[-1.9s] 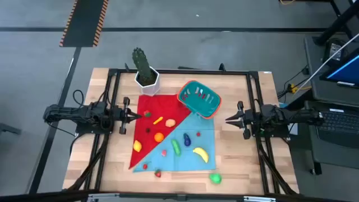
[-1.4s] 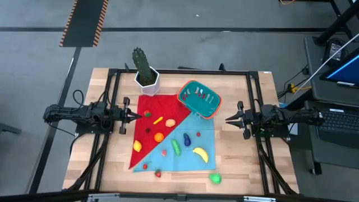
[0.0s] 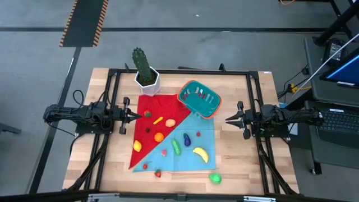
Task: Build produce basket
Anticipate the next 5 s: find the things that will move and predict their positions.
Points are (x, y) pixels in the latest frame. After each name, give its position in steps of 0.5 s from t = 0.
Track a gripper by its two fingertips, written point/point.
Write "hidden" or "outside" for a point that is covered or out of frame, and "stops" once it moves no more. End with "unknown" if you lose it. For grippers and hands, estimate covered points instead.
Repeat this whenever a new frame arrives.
robot's left gripper: (142, 117)/(142, 117) (142, 117)/(142, 117) (142, 117)/(142, 117) (142, 117)/(142, 117) (142, 116)/(142, 116) (142, 115)/(142, 115) (142, 112)/(142, 112) (151, 113)/(151, 113) (154, 115)/(154, 115) stops
robot's right gripper: (226, 123)/(226, 120) (226, 123)/(226, 120) (226, 122)/(226, 120) (227, 121)/(226, 119) (227, 121)/(226, 119) (226, 122)/(226, 120) (229, 117)/(228, 114) (225, 116)/(225, 114) (224, 118)/(224, 116) (223, 118)/(223, 114) (220, 126)/(219, 114)

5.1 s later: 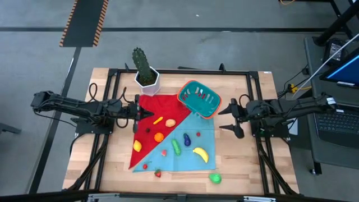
robot's left gripper: (154, 114)/(154, 114) (154, 114)/(154, 114) (154, 115)/(154, 115) (154, 118)/(154, 118) (153, 122)/(153, 122) stops
robot's right gripper: (220, 128)/(218, 115) (217, 136)/(216, 122) (216, 149)/(215, 136) (222, 158)/(224, 145) (230, 179)/(231, 165) (228, 191)/(226, 175) (222, 186)/(222, 171) (218, 183)/(218, 169) stops

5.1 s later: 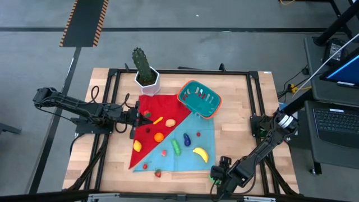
round green toy vegetable: (215, 178) (215, 178) (215, 178) (215, 178) (215, 176) (216, 164) (217, 148) (214, 141) (215, 127) (215, 113) (215, 102)
robot's right gripper: (217, 184)/(218, 171) (214, 184)/(216, 171) (215, 184)/(216, 171) (215, 182)/(216, 173) (214, 179)/(215, 170) (213, 172)/(214, 164) (216, 150)/(218, 141) (211, 148)/(212, 139) (214, 123)/(217, 115) (210, 112)/(215, 105) (210, 104)/(215, 98)

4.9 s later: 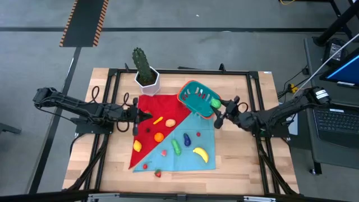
round green toy vegetable: (215, 103) (213, 92) (212, 95) (210, 97) (208, 100) (206, 101) stops
robot's right gripper: (210, 105)/(215, 99) (208, 94)/(213, 88) (209, 99)/(213, 93) (208, 101)/(212, 94) (207, 101)/(210, 95) (206, 104)/(209, 98) (205, 104)/(209, 96) (205, 100)/(208, 93) (210, 111)/(212, 106) (208, 123)/(210, 119) (207, 132)/(208, 127)

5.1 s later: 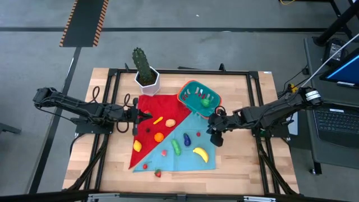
robot's right gripper: (207, 132)/(208, 127) (207, 140)/(207, 135) (206, 150)/(206, 148) (201, 156)/(201, 154) (201, 156)/(202, 151) stops

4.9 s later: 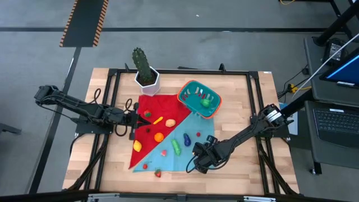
yellow toy banana: (201, 156) (201, 156) (203, 152) (206, 144) (211, 136) (217, 129) (217, 117) (218, 105) (214, 101) (209, 99) (208, 98)
robot's right gripper: (200, 155)/(202, 151) (200, 155)/(202, 151) (203, 150)/(205, 145) (207, 140)/(209, 136) (209, 136)/(209, 131) (217, 132)/(217, 127) (217, 114)/(220, 110) (217, 104)/(220, 101) (211, 100)/(214, 96) (208, 98)/(210, 94) (206, 99)/(207, 95)

